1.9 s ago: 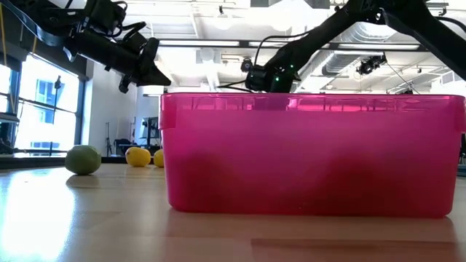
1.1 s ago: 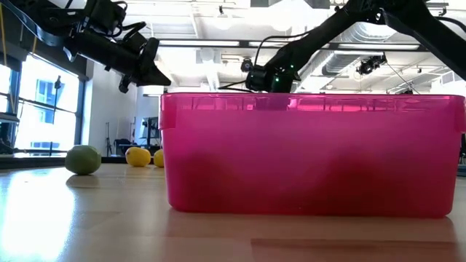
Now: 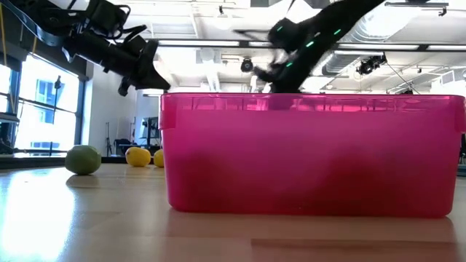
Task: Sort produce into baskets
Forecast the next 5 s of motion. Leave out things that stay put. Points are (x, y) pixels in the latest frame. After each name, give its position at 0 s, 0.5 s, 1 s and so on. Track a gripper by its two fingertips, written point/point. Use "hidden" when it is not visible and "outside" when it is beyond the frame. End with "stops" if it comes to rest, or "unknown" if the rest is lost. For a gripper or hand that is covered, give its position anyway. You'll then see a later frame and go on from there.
robot's right gripper: (267, 116)/(267, 116) (384, 100)/(385, 100) (391, 143)/(420, 141) (385, 173)/(409, 173) (366, 155)/(374, 156) (272, 118)/(278, 120) (265, 133)/(267, 133) (269, 143)/(269, 142) (268, 147)/(269, 146) (251, 115)/(251, 115) (235, 101)/(235, 101)

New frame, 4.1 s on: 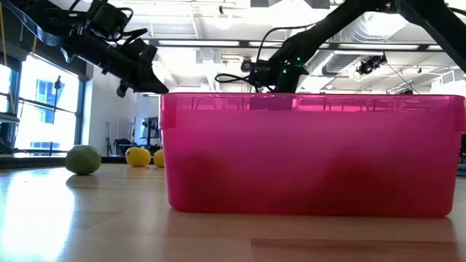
green lime: (83, 160) (83, 160) (83, 160) (83, 160) (83, 160) (83, 160) (83, 160) (124, 137) (149, 123) hidden hidden
robot's left gripper: (169, 92)/(169, 92) (173, 88)/(173, 88) (166, 81)/(166, 81) (94, 97)/(93, 97) (92, 132)/(65, 130) (100, 144)/(66, 143) (94, 155)/(62, 155) (100, 154)/(85, 153) (184, 115)/(181, 114) (225, 120)/(225, 120) (233, 136)/(233, 136)
robot's right gripper: (269, 147)/(269, 145) (247, 115)/(247, 115) (244, 101)/(244, 101) (288, 95)/(288, 95) (294, 99)/(294, 99) (294, 100)/(294, 100) (294, 100)/(294, 100) stops

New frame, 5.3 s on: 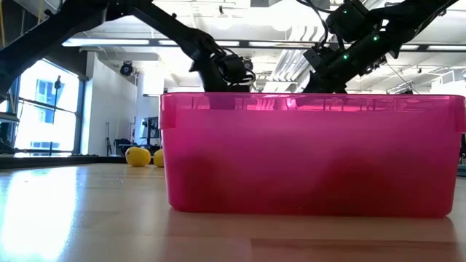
robot's left gripper: (234, 138)/(235, 138) (234, 142)/(234, 141) (234, 142)/(234, 141) (237, 127)/(238, 126) (259, 103)/(259, 103) (274, 120)/(274, 120) (208, 69)/(208, 69) (73, 24)/(73, 23) outside outside outside
robot's right gripper: (297, 103)/(297, 103) (297, 104)/(297, 104) (297, 104)/(297, 104) (297, 104)/(297, 104) (294, 101)/(294, 101) (293, 98)/(293, 98) (285, 84)/(285, 84) (285, 66)/(285, 66) (301, 73)/(301, 73) (304, 76)/(304, 76) (308, 83)/(308, 83)

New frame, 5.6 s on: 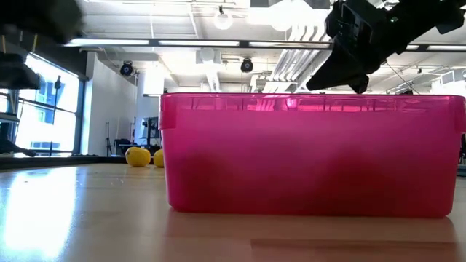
robot's left gripper: outside (194, 103)/(201, 97) (211, 109)/(218, 105) (226, 122)/(230, 119) (234, 134)/(238, 132) (234, 142)/(239, 141) (234, 141)/(241, 139) (224, 122)/(224, 121) (179, 115)/(180, 115) (162, 132)/(177, 132) (159, 152)/(176, 152)
robot's right gripper: (308, 86)/(308, 86) (300, 96)/(300, 96) (297, 102)/(297, 102) (297, 101)/(297, 101) (301, 104)/(301, 104) (302, 105)/(302, 105) (304, 105)/(304, 105) (304, 106)/(304, 106) (302, 110)/(302, 110) (301, 112)/(301, 112) (302, 114)/(302, 114)

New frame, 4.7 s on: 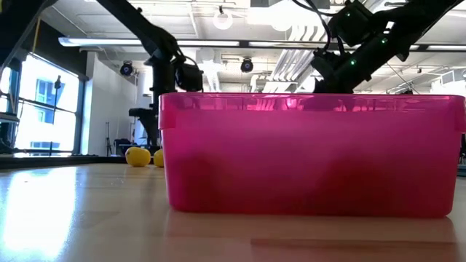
yellow lemon: (164, 159) (165, 159) (169, 152) (197, 104) hidden hidden hidden hidden hidden hidden hidden
robot's left gripper: (156, 144)/(172, 144) (160, 155)/(176, 155) (164, 154)/(172, 154) (189, 108)/(195, 104) (224, 95)/(233, 88) (223, 142)/(234, 138) (221, 147)/(235, 143) (227, 135)/(249, 126) (230, 93)/(239, 89) (231, 90)/(232, 89) (201, 103)/(201, 103)
robot's right gripper: (302, 113)/(302, 113) (303, 114)/(303, 114) (303, 114)/(303, 114) (296, 106)/(296, 106) (296, 106)/(296, 106) (299, 110)/(299, 110) (299, 110)/(299, 110) (300, 111)/(300, 111) (311, 117)/(312, 119) (362, 138)/(366, 144) (370, 160)/(373, 160)

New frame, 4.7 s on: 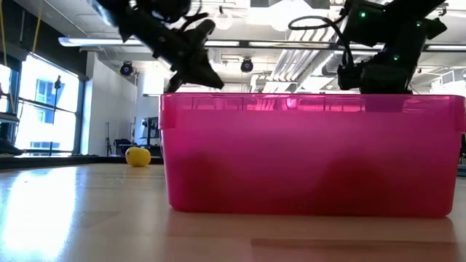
yellow lemon: (138, 156) (138, 156) (138, 156) (138, 156) (138, 156) (138, 156) (138, 156) (138, 156) (138, 156) (139, 156) (144, 144)
robot's left gripper: (223, 87)/(223, 87) (196, 103)/(196, 103) (182, 98)/(182, 98) (176, 92)/(176, 92) (176, 91)/(176, 91) (171, 97)/(171, 97) (162, 106)/(162, 106) (132, 122)/(134, 121) (126, 137)/(139, 134) (131, 156)/(146, 152) (136, 158)/(144, 156)
robot's right gripper: (366, 139)/(369, 144) (372, 170)/(373, 169) (326, 121)/(329, 125) (262, 122)/(266, 126) (266, 157)/(270, 158) (265, 156)/(274, 158) (228, 107)/(228, 107) (226, 109)/(226, 109) (234, 104)/(234, 104) (235, 106)/(235, 106) (241, 100)/(241, 100)

